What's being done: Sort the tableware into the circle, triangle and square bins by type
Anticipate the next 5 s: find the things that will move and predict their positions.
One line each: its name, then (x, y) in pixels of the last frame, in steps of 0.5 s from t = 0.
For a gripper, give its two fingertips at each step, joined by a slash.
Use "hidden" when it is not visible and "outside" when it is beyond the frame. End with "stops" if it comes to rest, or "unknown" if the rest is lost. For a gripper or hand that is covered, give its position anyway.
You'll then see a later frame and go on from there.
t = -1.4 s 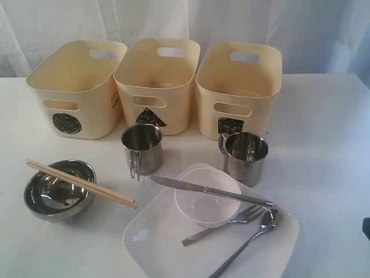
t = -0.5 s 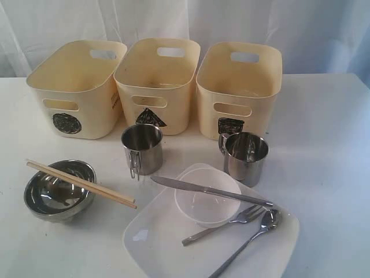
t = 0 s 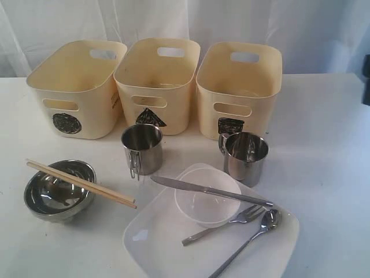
right gripper: (362, 103)/(363, 74) (304, 100)/(302, 79) (246, 96)/(241, 83) (193, 113)/(187, 106) (199, 147)/(195, 140) (204, 174)/(200, 166) (199, 186)/(196, 176) (199, 197)/(196, 184) (200, 208)/(196, 194) (201, 211)/(196, 198) (198, 209)/(198, 202)

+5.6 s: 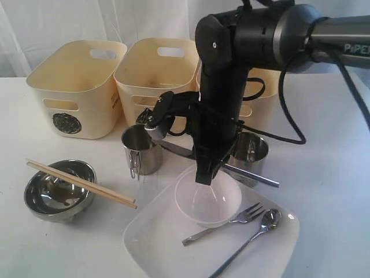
steel table knife: (214, 163) (213, 149) (199, 126) (190, 99) (183, 72) (177, 45) hidden hidden hidden hidden hidden
right gripper: (203, 184)/(205, 179) (201, 173)/(202, 168) (183, 151)/(185, 147) (170, 116)/(171, 111) (158, 78)/(159, 72) (147, 40)/(146, 33) (147, 38)/(145, 30) (149, 44)/(145, 35) (174, 86)/(166, 64) (203, 118)/(190, 94) (237, 170)/(222, 147)

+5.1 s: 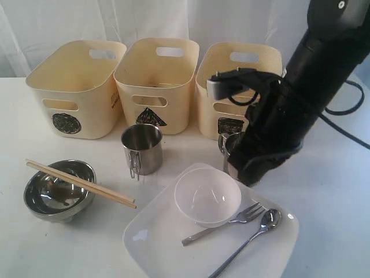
wooden chopsticks: (82, 184) (82, 184) (82, 184) (82, 184) (80, 184) (73, 185) (66, 186) (73, 140) (95, 83) (163, 28) (155, 24)
right gripper: (245, 184)/(230, 161) (205, 182)/(198, 174) (185, 189)/(154, 182) (146, 211)/(122, 197) (116, 228)/(97, 208) (116, 228)/(101, 204) (116, 228)/(105, 199) (115, 191)/(110, 158) (122, 144)/(123, 109) (162, 92)/(168, 65) (140, 78)/(149, 59)

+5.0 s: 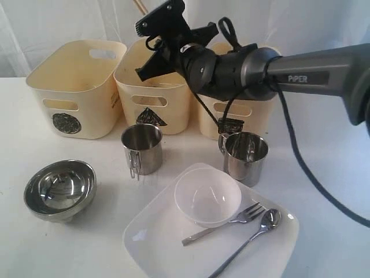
wooden chopsticks: (155, 24) (158, 52) (160, 80) (161, 91) (161, 91) (161, 91) (161, 91) hidden hidden (161, 91) hidden
right gripper: (140, 78)/(149, 59) (140, 72)/(150, 51) (139, 67)/(150, 44) (163, 62)/(166, 46) (185, 69)/(180, 58) (178, 92)/(173, 75) (164, 126)/(164, 108) (156, 131)/(153, 115) (148, 136)/(143, 122) (140, 123)/(137, 109) (151, 94)/(142, 84)

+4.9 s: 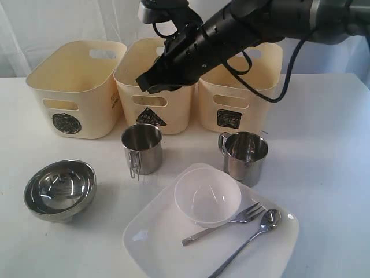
steel bowl: (60, 191) (60, 191) (60, 191) (60, 191) (60, 191) (60, 191) (62, 190) (67, 182) (63, 158) (53, 62) (62, 38)
left gripper: outside outside outside outside (21, 167)/(0, 177) (39, 172)/(12, 183) (49, 181)/(30, 191) (46, 187)/(39, 194) (40, 164)/(35, 171) (29, 68)/(24, 75) (43, 44)/(39, 50)
right gripper: (149, 92)/(139, 82) (160, 100)/(154, 89) (209, 136)/(210, 108) (231, 165)/(222, 134) (245, 177)/(233, 136) (249, 177)/(236, 131) (249, 177)/(236, 131) (249, 177)/(236, 131) (249, 177)/(236, 131) (249, 175)/(237, 129) (249, 175)/(238, 128)

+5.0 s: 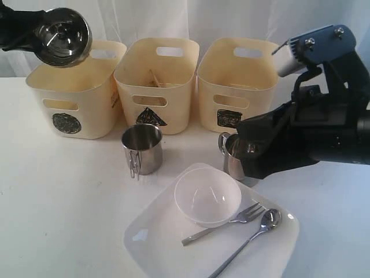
steel bowl: (62, 38) (73, 57) (83, 92) (83, 96) stops
left gripper: (43, 44)/(39, 50) (55, 63)/(51, 69) (58, 68)/(46, 72) (60, 43)/(47, 48) (92, 77)/(81, 82) (117, 116)/(109, 122) (120, 139)/(117, 149) (112, 152)/(115, 164) (136, 152)/(139, 162) (151, 161)/(160, 171) (156, 166)/(162, 173)
right gripper: (249, 175)/(238, 128) (249, 175)/(238, 128) (249, 175)/(238, 128) (251, 177)/(240, 128) (266, 170)/(250, 115) (280, 165)/(261, 104) (288, 164)/(267, 98) stops

